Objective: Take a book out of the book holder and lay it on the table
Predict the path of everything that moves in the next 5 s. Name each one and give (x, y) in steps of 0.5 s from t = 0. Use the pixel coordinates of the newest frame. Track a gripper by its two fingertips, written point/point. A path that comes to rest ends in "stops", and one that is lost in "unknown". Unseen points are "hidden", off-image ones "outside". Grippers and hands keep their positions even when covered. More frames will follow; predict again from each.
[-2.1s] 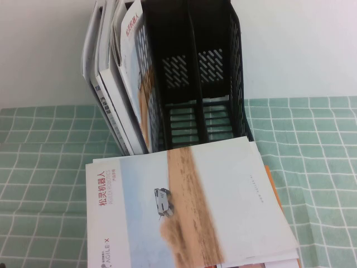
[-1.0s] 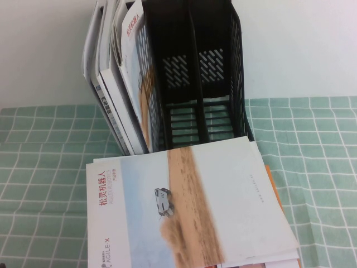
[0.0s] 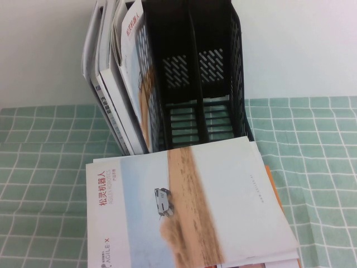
robot's left gripper: outside outside outside outside (109, 86)/(109, 86) (123, 73)/(123, 73) (124, 65)/(124, 65) (118, 76)/(118, 76) (109, 77)/(109, 77) (130, 78)/(130, 78) (134, 70)/(134, 70)
robot's right gripper: outside outside outside outside (310, 106)/(310, 106) (191, 122)/(191, 122) (140, 109)/(157, 95) (137, 115)/(154, 103) (136, 105)/(153, 92) (127, 107)/(143, 94) (135, 114)/(150, 103)

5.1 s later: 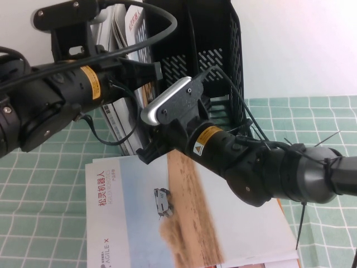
white brochure with desert cover: (141, 75) (139, 71) (159, 53) (203, 32) (201, 55) (175, 105) (181, 142) (187, 178) (189, 186) (192, 204) (192, 208)
robot's left gripper: (134, 70)/(134, 70) (129, 64)/(129, 64) (93, 65)/(93, 65) (26, 143)/(26, 143) (10, 221)/(10, 221) (18, 216)/(18, 216) stops
robot's right gripper: (137, 115)/(149, 104) (149, 98)/(150, 98) (160, 29)/(161, 28) outside outside (160, 161)/(160, 160) (145, 175)/(145, 173) (152, 199)/(152, 198) (157, 218)/(156, 212) (153, 257)/(147, 223) (148, 256)/(146, 251)

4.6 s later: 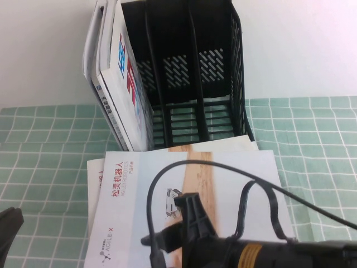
robot's left gripper: (19, 215)/(19, 215) (20, 216)/(20, 216) (30, 214)/(30, 214) (75, 225)/(75, 225) (74, 225)/(74, 225) (74, 225)/(74, 225) (38, 225)/(38, 225) outside outside outside outside
robot's right gripper: outside/(143, 241) (170, 213)/(170, 211) (335, 198)/(335, 197) outside outside outside stops

